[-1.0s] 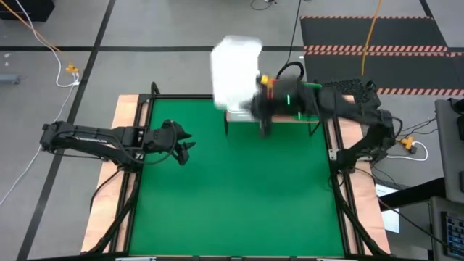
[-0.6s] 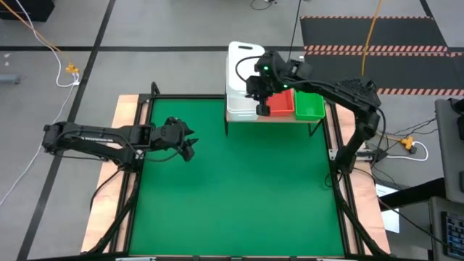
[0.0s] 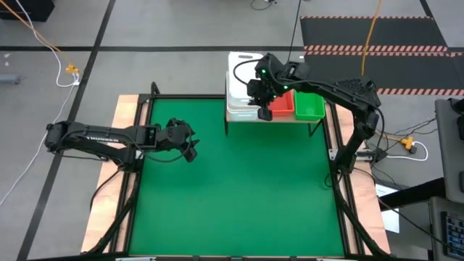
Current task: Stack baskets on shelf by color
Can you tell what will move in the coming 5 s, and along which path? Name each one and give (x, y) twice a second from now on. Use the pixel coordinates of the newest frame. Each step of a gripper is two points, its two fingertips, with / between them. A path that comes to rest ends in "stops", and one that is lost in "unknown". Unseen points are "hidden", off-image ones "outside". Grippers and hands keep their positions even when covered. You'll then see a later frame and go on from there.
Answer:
robot's left gripper: (195, 133)/(199, 140) (195, 133)/(199, 140) (195, 133)/(199, 140) (196, 137)/(200, 144) (203, 145)/(206, 154) (179, 132)/(182, 139) (175, 136)/(175, 137) (170, 134)/(171, 135) (179, 151)/(179, 151) (182, 149)/(182, 149) (182, 147)/(182, 149)
robot's right gripper: (248, 104)/(248, 104) (248, 105)/(248, 105) (243, 101)/(244, 95) (258, 114)/(258, 109) (261, 167)/(261, 165) (295, 153)/(295, 153) (287, 159)/(287, 159) (291, 166)/(291, 166) (297, 161)/(297, 161) (288, 164)/(288, 164) (288, 164)/(288, 164)

